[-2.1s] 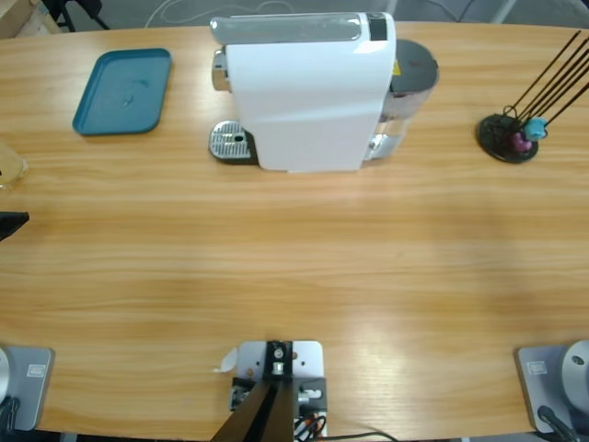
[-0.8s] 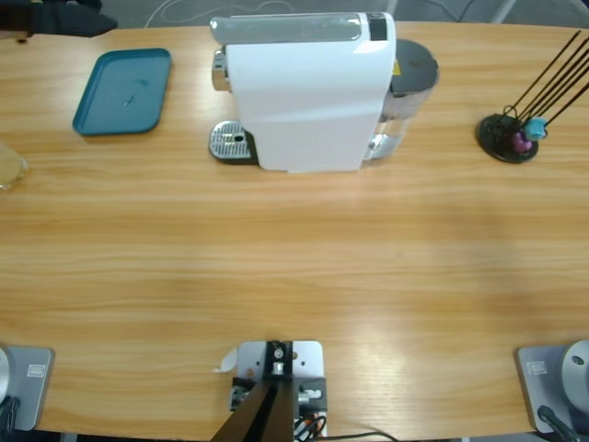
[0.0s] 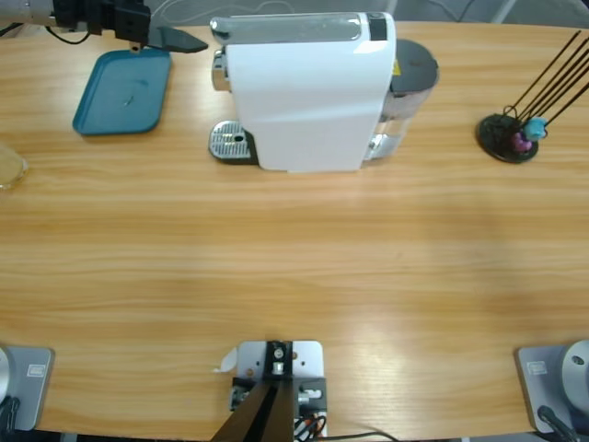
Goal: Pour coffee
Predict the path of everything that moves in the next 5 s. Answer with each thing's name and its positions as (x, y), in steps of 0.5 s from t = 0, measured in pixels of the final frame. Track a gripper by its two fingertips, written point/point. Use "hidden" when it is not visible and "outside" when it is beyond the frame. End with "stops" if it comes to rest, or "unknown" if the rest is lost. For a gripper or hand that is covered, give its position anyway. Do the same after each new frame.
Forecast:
silver coffee machine lever: (285, 29) (285, 29) (285, 29) (304, 10) (335, 8) (355, 9) stops
robot's left gripper: (185, 31)/outside (195, 27)/(198, 13) (200, 13)/(200, 13) outside outside (93, 9)/(155, 71) (76, 49)/(140, 80) (77, 52)/(141, 81) (77, 52)/(141, 81) (79, 54)/(143, 82) (81, 57)/(144, 84)
robot's right gripper: outside outside outside outside outside outside (548, 139)/outside (531, 139)/(563, 144) (536, 140)/(547, 142) (541, 141)/(541, 141) (549, 131)/(549, 131)

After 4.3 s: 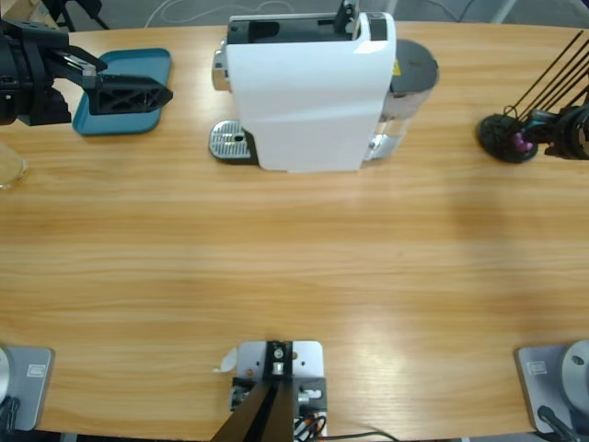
blue coffee capsule: (534, 126) hidden hidden hidden hidden hidden hidden (248, 6) hidden hidden hidden
robot's left gripper: (79, 54)/(143, 82) (80, 55)/(143, 82) (89, 66)/(150, 92) (72, 56)/(133, 79) outside/(19, 22) outside outside/(4, 42) outside/(6, 46) outside/(8, 48) outside/(11, 56) outside/(11, 56)
robot's right gripper: (541, 141)/(541, 141) (540, 140)/(540, 140) (586, 94)/(586, 94) outside outside outside outside outside (279, 13)/(279, 13) (266, 38)/outside (276, 18)/outside

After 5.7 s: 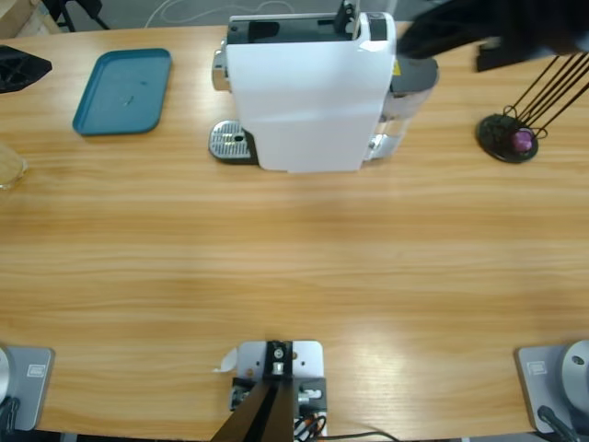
silver coffee machine lever: (355, 9) (355, 9) (344, 8) (332, 7) (295, 12) (283, 21) (283, 25) stops
robot's left gripper: outside outside outside outside/(12, 98) outside/(12, 111) outside/(14, 110) outside/(11, 105) outside/(5, 95) outside outside outside
robot's right gripper: (431, 40)/(431, 40) outside outside outside (249, 2)/(249, 2) (258, 19)/(258, 19) (260, 36)/(260, 36) (215, 7)/outside (461, 24)/outside (551, 174)/outside (540, 209)/outside

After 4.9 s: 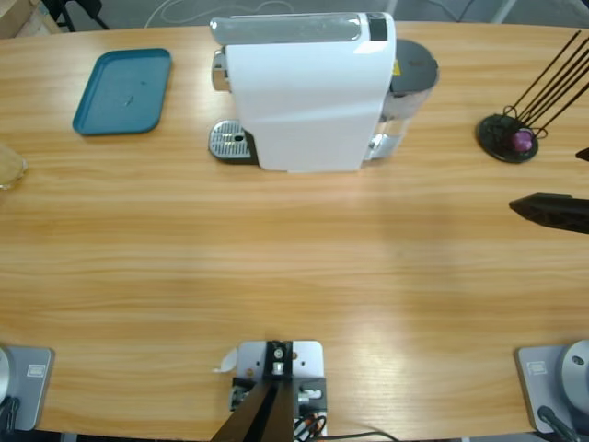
clear glass cup: (5, 164) (5, 164) (3, 166) (3, 165) (2, 164) (2, 162) (12, 155) (52, 135) (120, 106) (179, 114) (208, 118)
robot's left gripper: outside outside outside outside outside outside outside (32, 125)/(32, 125) (101, 93)/(101, 93) (173, 102)/(173, 102) (204, 101)/(204, 101)
robot's right gripper: (544, 206)/outside (520, 213)/(581, 164) (499, 200)/(560, 152) (482, 199)/(542, 152) (479, 198)/(540, 151) (474, 200)/(534, 154) (473, 200)/(533, 154) (467, 193)/(528, 147) (475, 205)/(535, 162) (542, 202)/outside (561, 203)/outside

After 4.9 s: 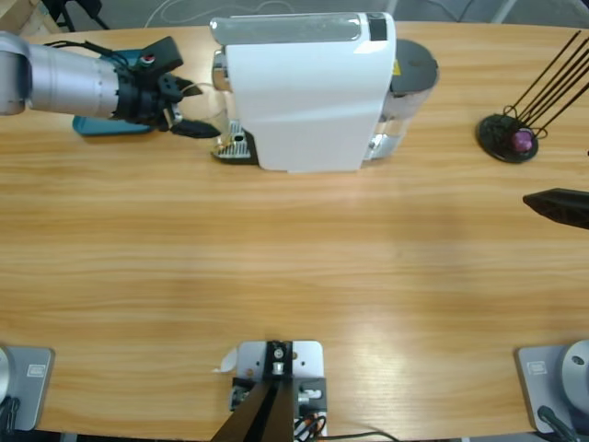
clear glass cup: (205, 118) (221, 121) stops
robot's left gripper: (198, 105)/(198, 105) (211, 103)/(215, 114) (200, 87)/(222, 131) (195, 97)/(217, 139) (137, 87)/(164, 135) (49, 118)/(89, 161) (35, 123)/(74, 174) (37, 128)/(75, 179) (41, 129)/(79, 179) (42, 130)/(81, 179) (43, 134)/(82, 183)
robot's right gripper: (559, 202)/outside (562, 204)/outside (562, 204)/outside (557, 189)/outside (581, 169)/outside outside outside outside outside outside outside

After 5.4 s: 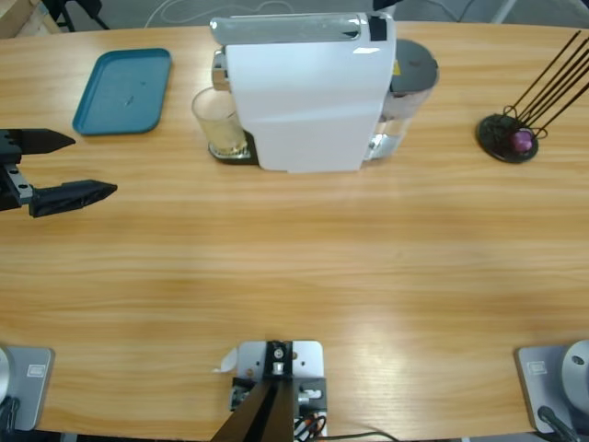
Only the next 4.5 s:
robot's left gripper: (44, 135)/(83, 183) (49, 135)/(88, 183) (48, 133)/(87, 181) (45, 131)/(85, 180) (38, 126)/(77, 177) (38, 126)/(73, 181) (16, 128)/(47, 189) (20, 94)/(56, 149) (58, 106)/(83, 168) (57, 110)/(83, 171)
robot's right gripper: outside (359, 4)/outside outside outside (439, 2)/outside (562, 190)/outside outside (587, 217)/outside stops

